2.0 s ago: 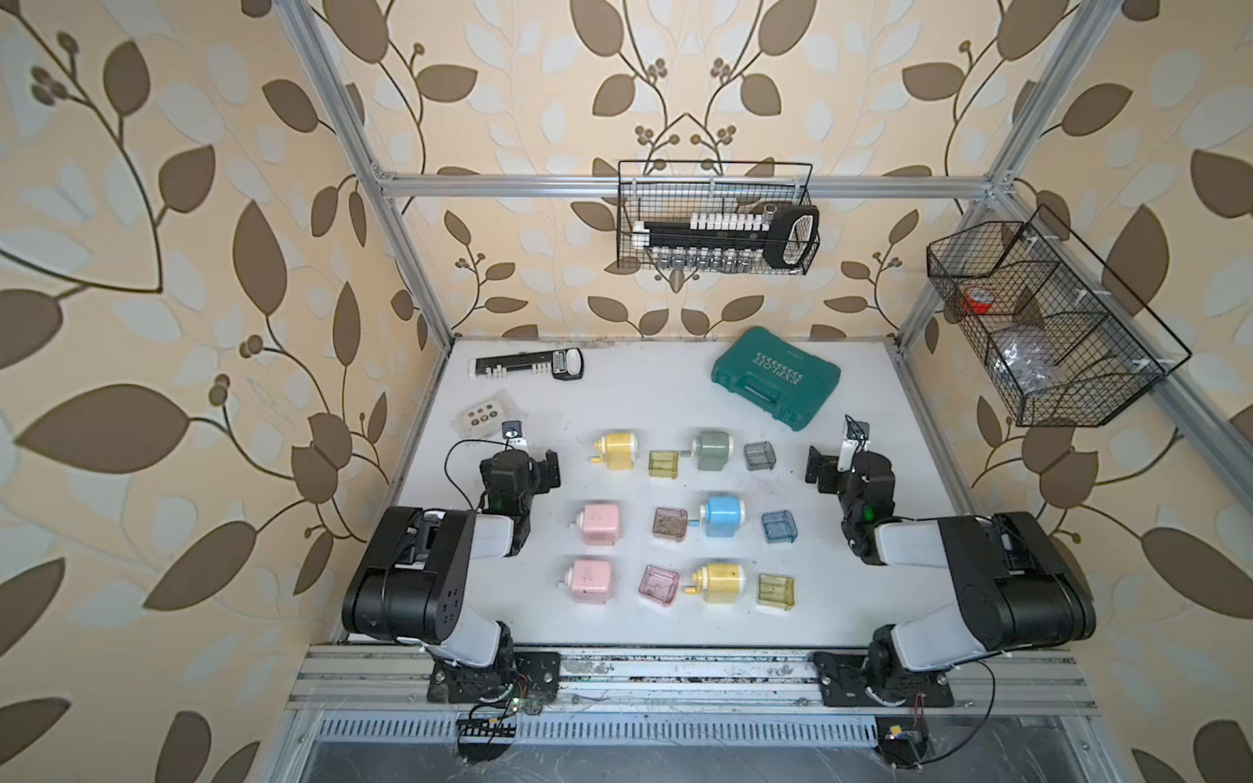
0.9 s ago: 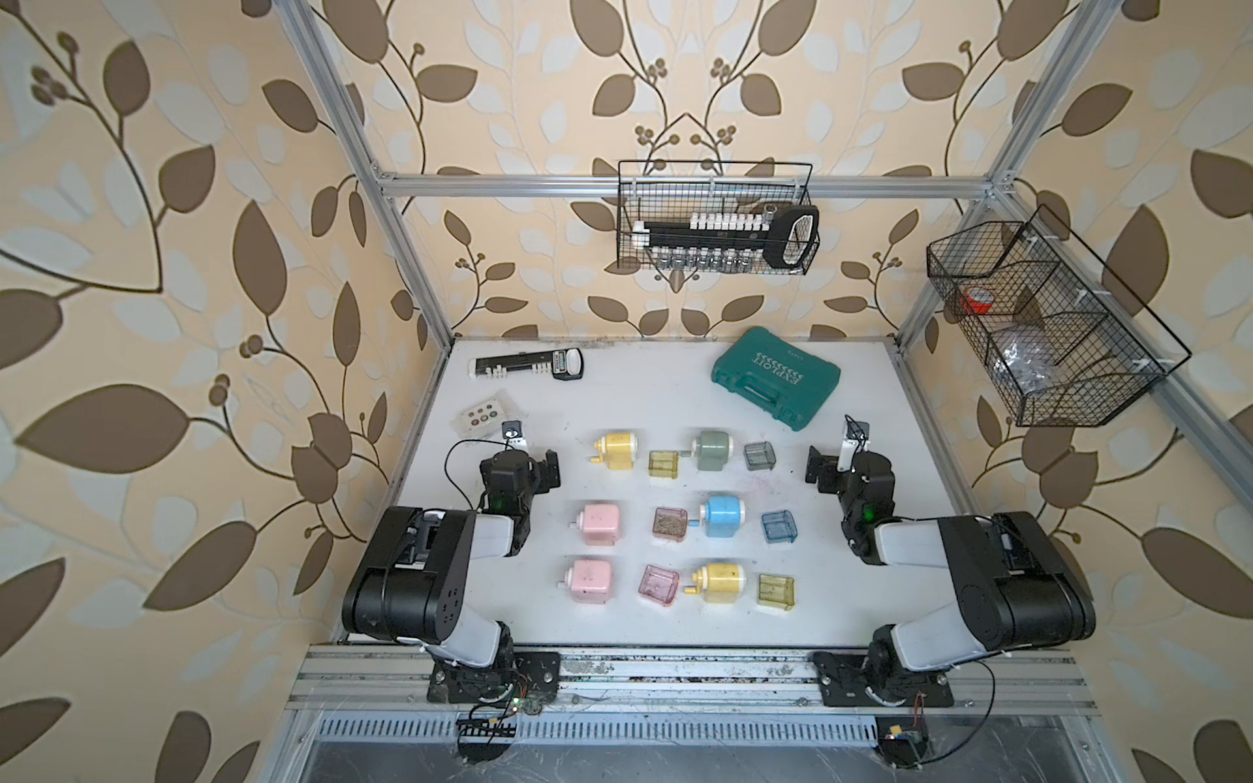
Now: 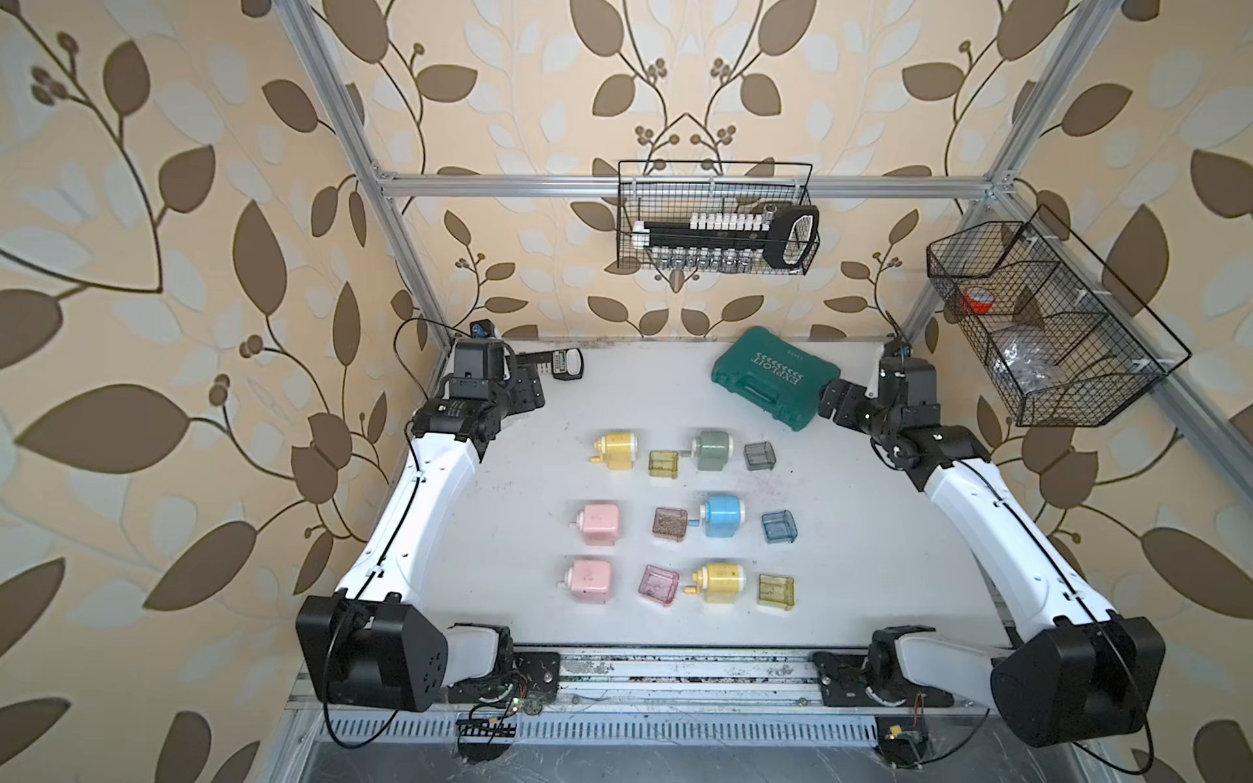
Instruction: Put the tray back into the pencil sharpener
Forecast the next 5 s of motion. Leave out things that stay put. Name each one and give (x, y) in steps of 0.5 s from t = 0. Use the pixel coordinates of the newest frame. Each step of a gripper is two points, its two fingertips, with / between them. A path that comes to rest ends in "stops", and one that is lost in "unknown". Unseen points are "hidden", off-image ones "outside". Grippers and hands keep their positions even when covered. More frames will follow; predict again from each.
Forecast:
robot's left gripper: (492, 390)/(535, 381) (552, 436)/(584, 426) (577, 435)/(606, 424) (587, 446)/(612, 435) (593, 452)/(615, 441) stops
robot's right gripper: (824, 391)/(871, 405) (719, 422)/(760, 425) (671, 432)/(702, 432) (661, 439)/(686, 441) (656, 448)/(678, 449) (658, 447)/(677, 450) (664, 450)/(680, 453) (671, 459)/(683, 461) (673, 459)/(679, 460) stops

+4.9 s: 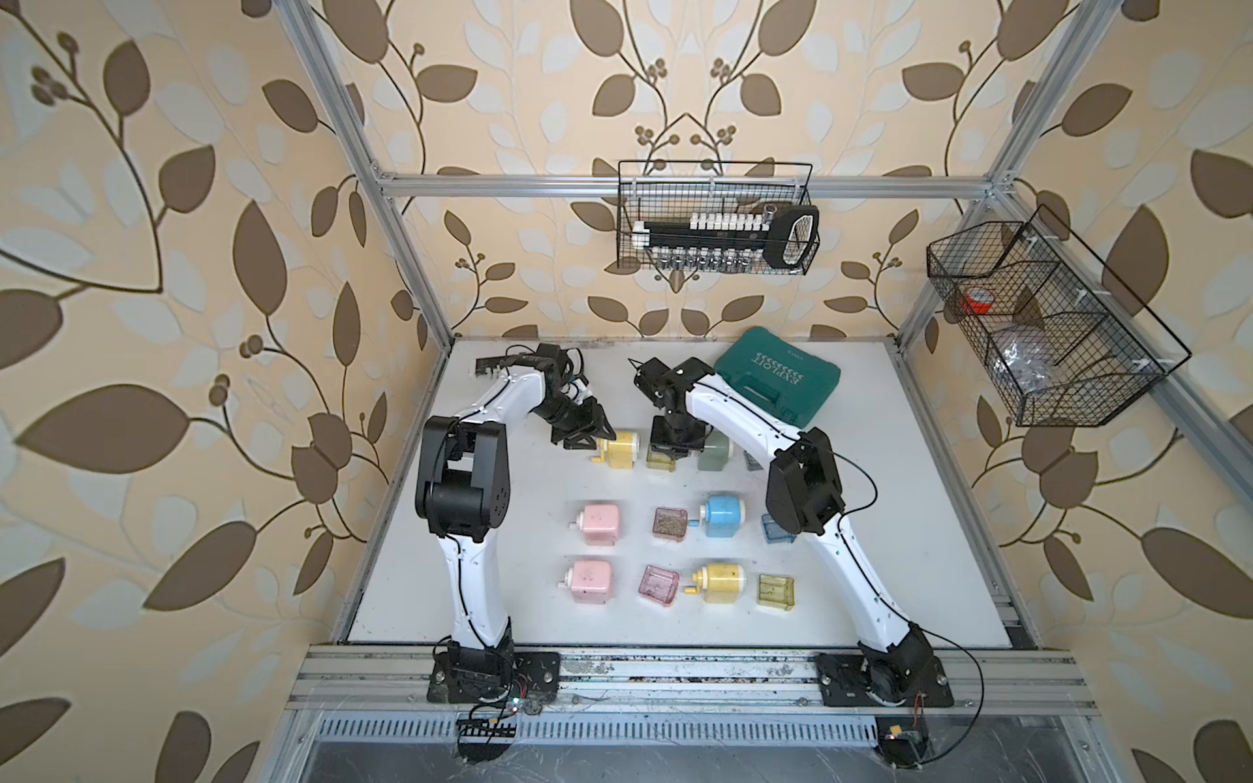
robot's right gripper: (676, 457)/(676, 457) (672, 455)/(672, 455) (667, 454)/(667, 454) (664, 456)/(664, 456) (659, 455)/(659, 455) (652, 454)/(652, 454) (650, 453)/(650, 453) (648, 453)/(648, 453) (645, 445)/(648, 446) (657, 434)/(658, 434) (656, 447)/(656, 447)

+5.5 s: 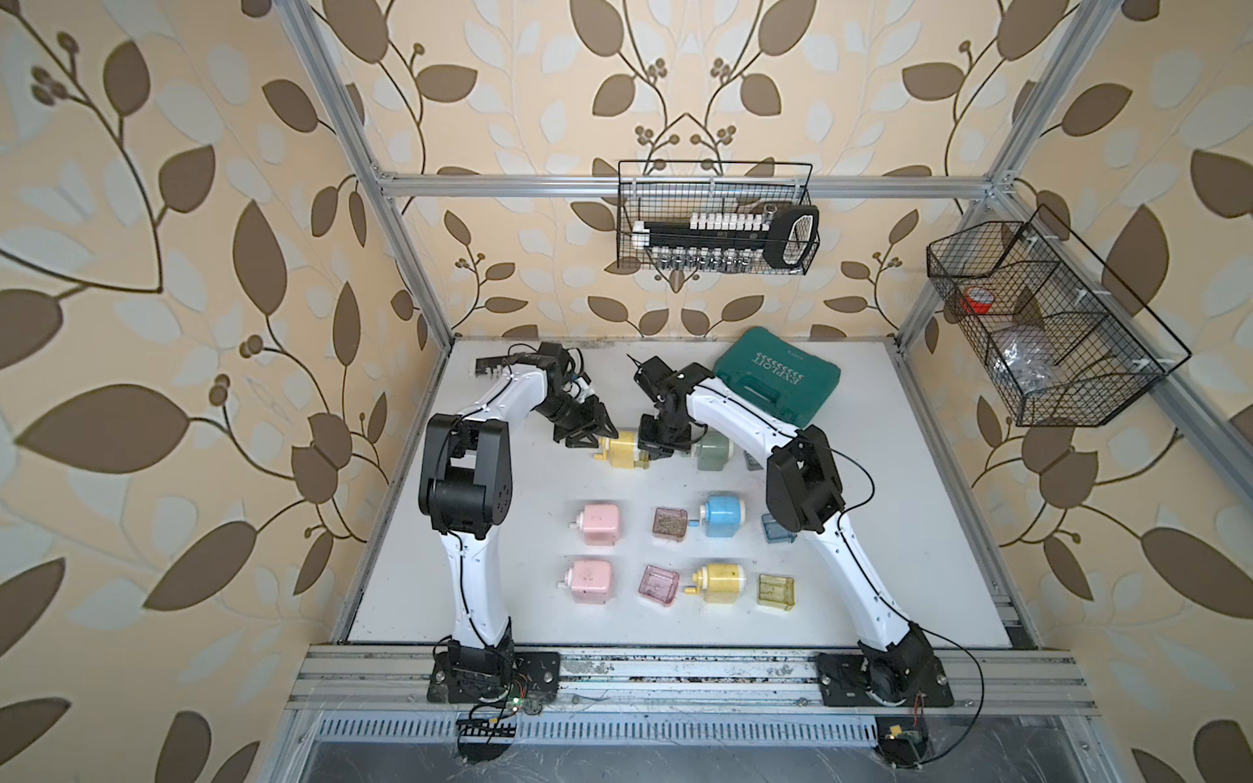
robot's left gripper: (601, 446)/(619, 437) (601, 446)/(619, 437) (601, 445)/(619, 437) (601, 447)/(625, 437) (596, 446)/(623, 434) (570, 429)/(600, 418) (556, 471)/(585, 461) stops
robot's right gripper: (652, 456)/(652, 457) (647, 457)/(647, 457) (642, 458)/(642, 458) (650, 434)/(650, 434) (657, 446)/(665, 447) (654, 484)/(667, 484) (666, 516)/(679, 516) (677, 520)/(686, 520) stops

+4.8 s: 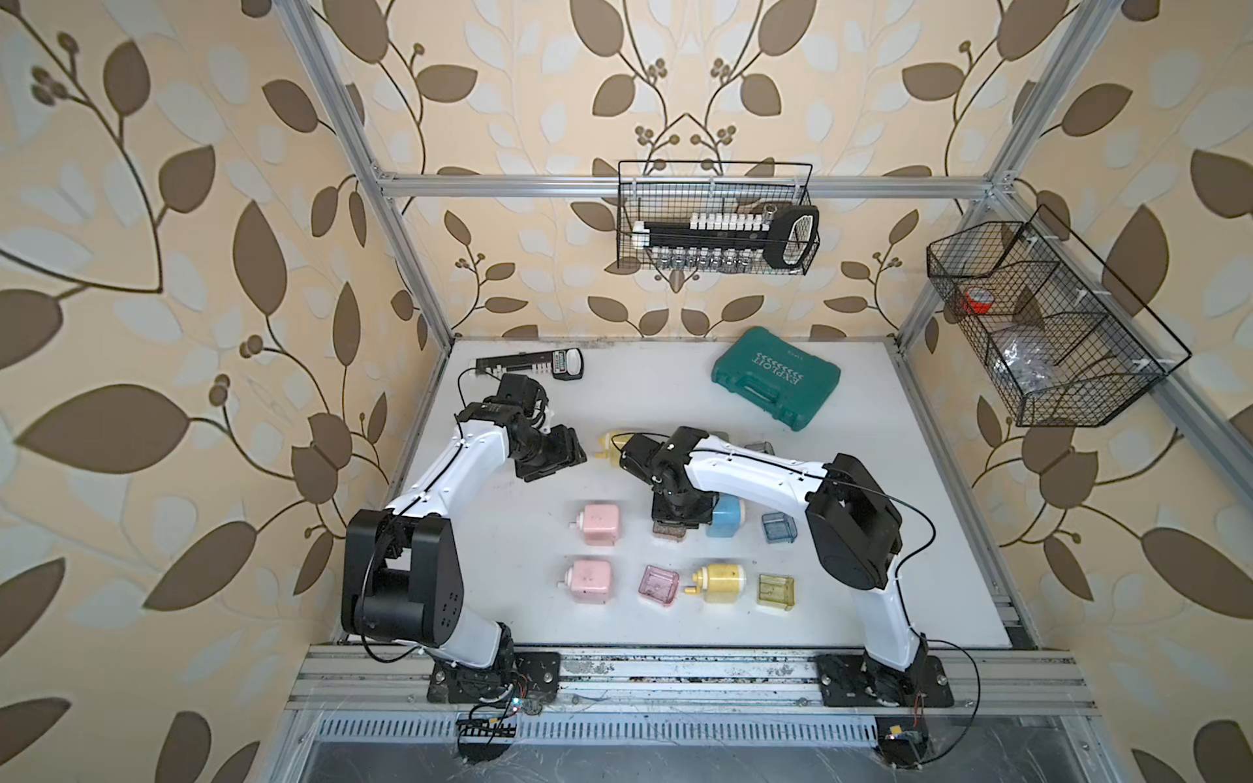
translucent brownish-pink tray: (670, 525) (669, 525) (668, 525) (666, 520) (663, 513) (659, 513) (655, 516) (652, 519) (649, 523) stops
robot's left gripper: (557, 469)/(585, 458) (557, 469)/(586, 458) (558, 468)/(586, 457) (558, 468)/(586, 457) (559, 467)/(590, 457) (556, 489)/(589, 477) (568, 516)/(601, 506) (573, 523)/(601, 514) stops
robot's right gripper: (682, 523)/(688, 524) (683, 528)/(688, 528) (684, 529)/(686, 529) (686, 528)/(686, 528) (678, 511)/(678, 511) (677, 521)/(677, 521) (669, 525)/(669, 525) (666, 526)/(666, 526) stops

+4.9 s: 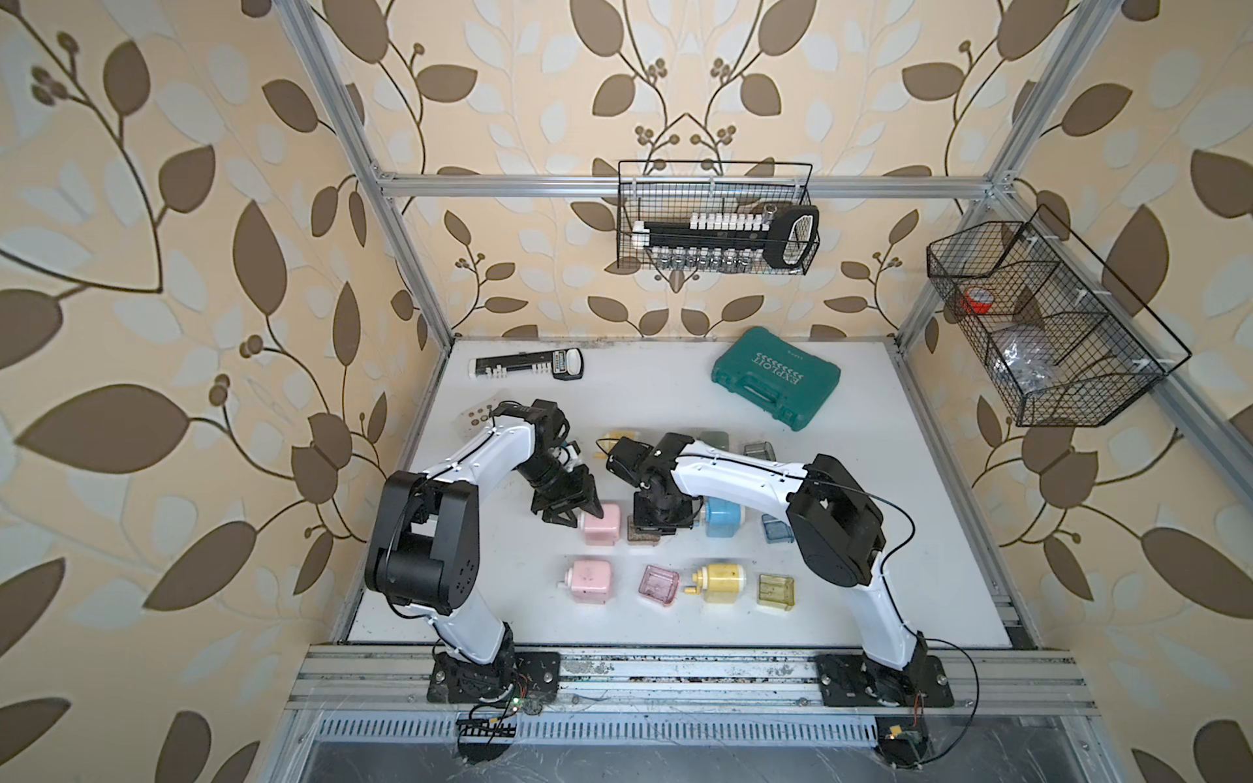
translucent brownish-pink tray: (644, 529) (638, 529) (633, 529) (630, 529) (629, 529) (627, 529) (622, 529) stops
robot's right gripper: (660, 533)/(660, 533) (655, 533)/(655, 533) (651, 533)/(651, 533) (646, 532)/(646, 532) (646, 533)/(646, 533) (645, 532)/(645, 532) (633, 527)/(633, 527) (631, 527)/(631, 527) (629, 526)/(629, 526) (629, 516)/(629, 516) (655, 508)/(656, 508)

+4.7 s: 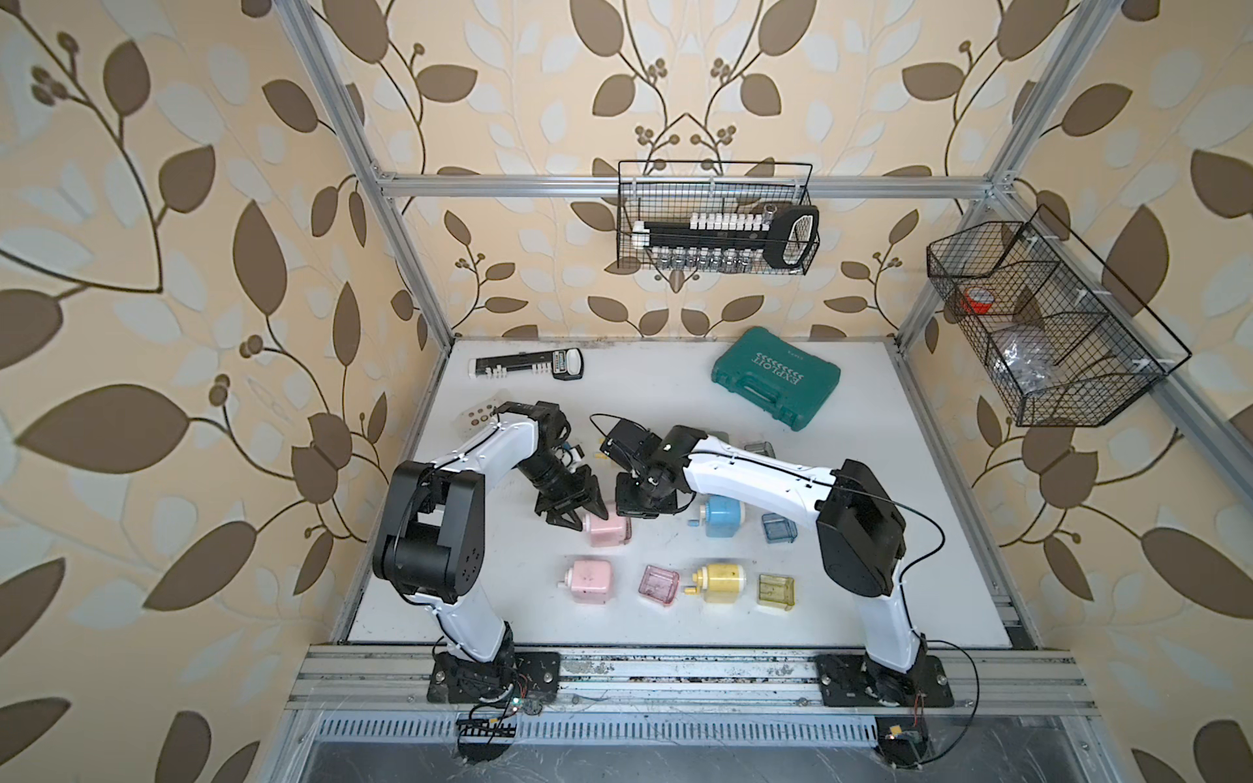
robot's left gripper: (585, 528)/(607, 519) (585, 528)/(607, 519) (585, 528)/(607, 519) (585, 528)/(607, 519) (585, 528)/(608, 519) (587, 528)/(609, 518) (591, 527)/(614, 517) (592, 521)/(617, 510) (588, 512)/(616, 502) (579, 504)/(609, 493) (556, 508)/(587, 498)
robot's right gripper: (633, 511)/(634, 511) (655, 509)/(655, 510) (646, 520)/(646, 520) (630, 522)/(630, 522) (628, 523)/(628, 523) (629, 522)/(629, 522) (634, 516)/(635, 516) (639, 512)/(641, 512) (640, 509)/(644, 509) (638, 506)/(649, 505) (648, 509)/(662, 508)

